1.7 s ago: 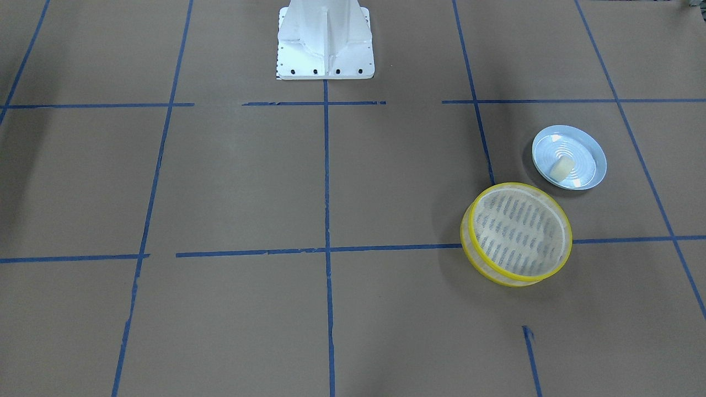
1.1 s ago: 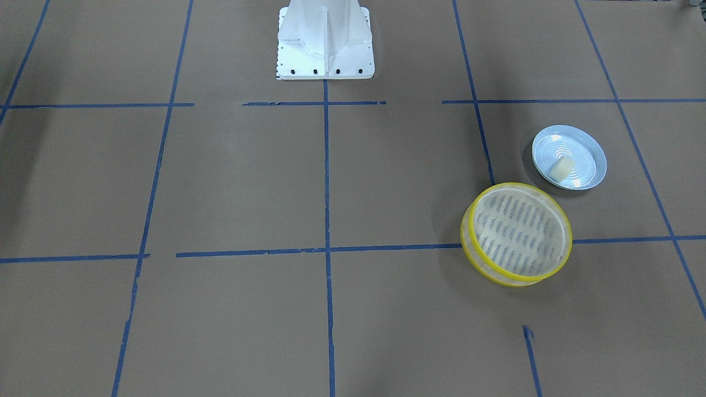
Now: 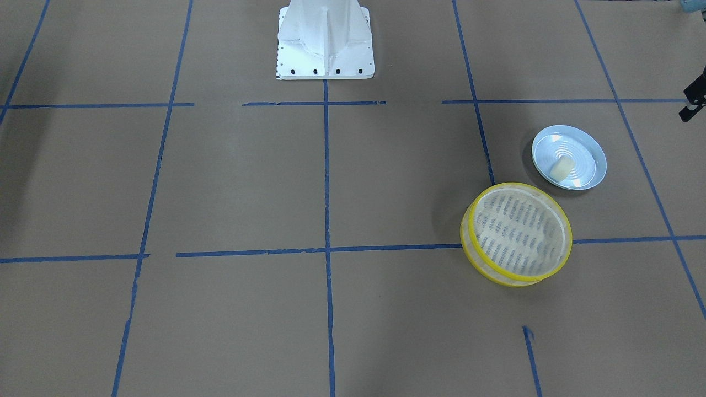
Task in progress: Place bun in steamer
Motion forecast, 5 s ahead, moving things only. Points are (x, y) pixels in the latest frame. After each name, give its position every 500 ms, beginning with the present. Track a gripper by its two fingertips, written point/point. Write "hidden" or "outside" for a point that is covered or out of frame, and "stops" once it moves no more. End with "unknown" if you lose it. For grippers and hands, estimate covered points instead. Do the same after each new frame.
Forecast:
robot's left gripper: outside/(685, 118) (679, 140)/(635, 135) (622, 163)/(582, 159) (600, 169)/(562, 165) (595, 173)/(559, 169) (589, 171)/(553, 167) (585, 170)/(549, 165) (582, 169)/(547, 165) (577, 170)/(548, 166) (566, 170)/(554, 168) (564, 169)/(557, 168)

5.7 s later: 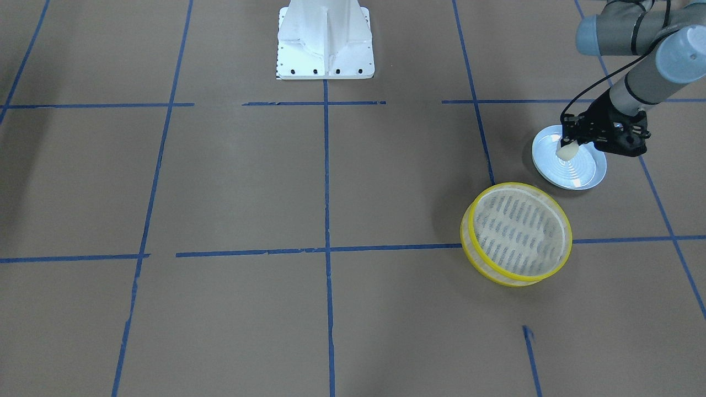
small white bun: (568, 150) (610, 157) (584, 196) (559, 210) (533, 224) (518, 232) stops
robot's left gripper: (583, 138)/(575, 136) (618, 146)/(607, 146) (574, 200)/(566, 199) (519, 225)/(511, 224) (522, 228)/(512, 226) (528, 231)/(509, 228) (548, 229)/(506, 221) (640, 209)/(589, 199) outside outside outside

